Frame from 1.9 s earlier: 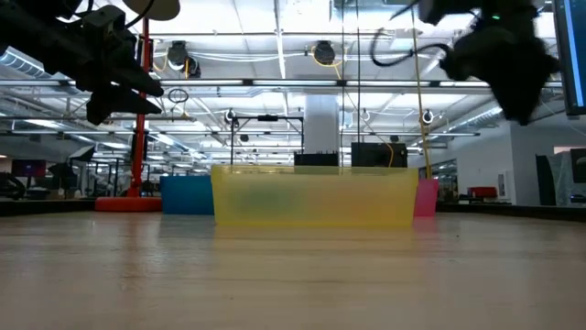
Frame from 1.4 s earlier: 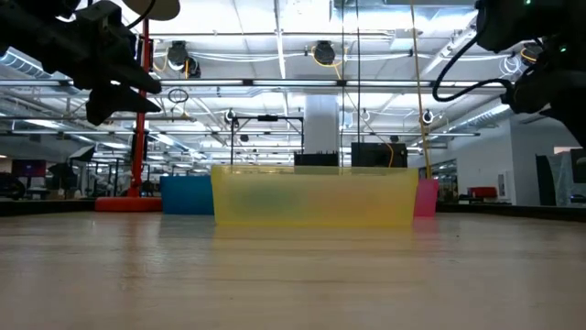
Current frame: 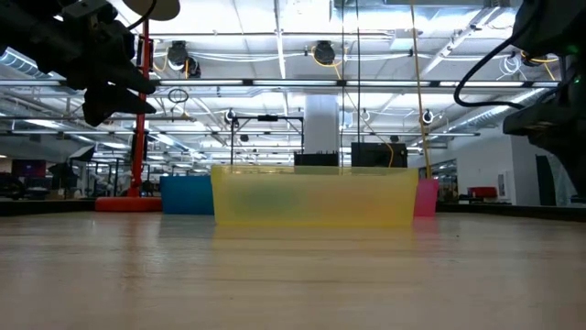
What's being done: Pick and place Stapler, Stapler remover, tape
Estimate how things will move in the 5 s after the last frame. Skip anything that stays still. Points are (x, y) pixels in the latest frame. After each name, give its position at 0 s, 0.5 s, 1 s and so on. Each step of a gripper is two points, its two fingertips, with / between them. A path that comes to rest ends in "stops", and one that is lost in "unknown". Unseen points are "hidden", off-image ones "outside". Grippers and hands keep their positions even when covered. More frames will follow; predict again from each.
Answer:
small white stapler: hidden hidden hidden (524, 179) (410, 151) hidden hidden hidden hidden hidden hidden
robot's left gripper: (155, 109)/(155, 91) (155, 108)/(155, 90) (156, 108)/(155, 91) (156, 107)/(154, 91) (148, 102)/(141, 85) (141, 100)/(132, 83) (141, 102)/(131, 85) (138, 107)/(129, 90) (139, 109)/(130, 90) (157, 102)/(146, 81) (189, 69)/(183, 45)
robot's right gripper: outside outside outside (472, 144)/(476, 148) (360, 96)/(362, 100) (330, 159)/(332, 160) (329, 198)/(332, 200) (321, 189)/(329, 196) (345, 137)/(347, 138) (385, 123)/(385, 124) (425, 91)/(425, 91)

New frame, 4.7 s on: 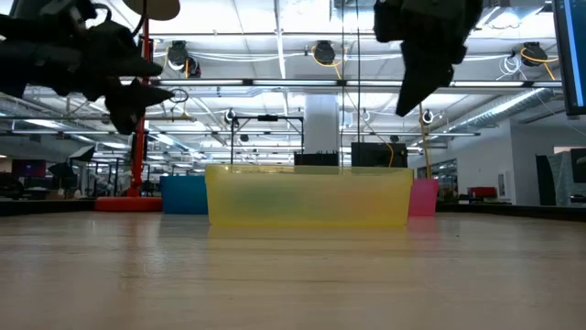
translucent yellow bin: (309, 196) (309, 196) (309, 196) (309, 196) (319, 197) (330, 197) stops
robot's left gripper: (170, 93)/(161, 71) (190, 49)/(181, 22) (204, 85)/(202, 61) (216, 157)/(216, 141) (221, 204)/(228, 196) (190, 101)/(190, 74) (135, 35)/(135, 15) (126, 82)/(128, 64) (146, 97)/(149, 83) (134, 100)/(135, 86) (146, 118)/(146, 104)
robot's right gripper: (397, 112)/(397, 112) (433, 76)/(433, 76) (459, 60)/(459, 60) (459, 46)/(459, 46) (461, 43)/(461, 43) (461, 43)/(461, 43) (461, 43)/(461, 43) (461, 43)/(461, 43) (460, 29)/(460, 29) (464, 17)/(464, 18) (466, 34)/(465, 34)

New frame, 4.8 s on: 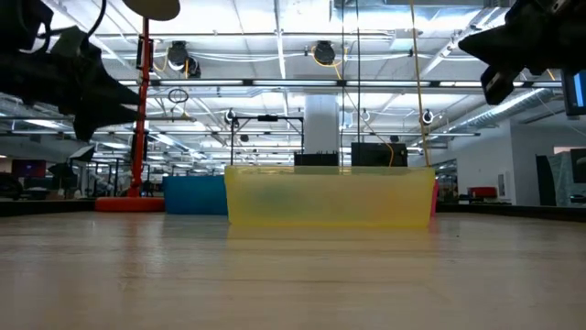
robot's left gripper: (145, 115)/(145, 100) (145, 116)/(143, 101) (149, 70)/(138, 54) (146, 93)/(136, 76) stops
robot's right gripper: (459, 43)/(459, 43) (470, 45)/(470, 45) (467, 80)/(466, 80) (467, 85)/(466, 86) (465, 67)/(465, 68) stops

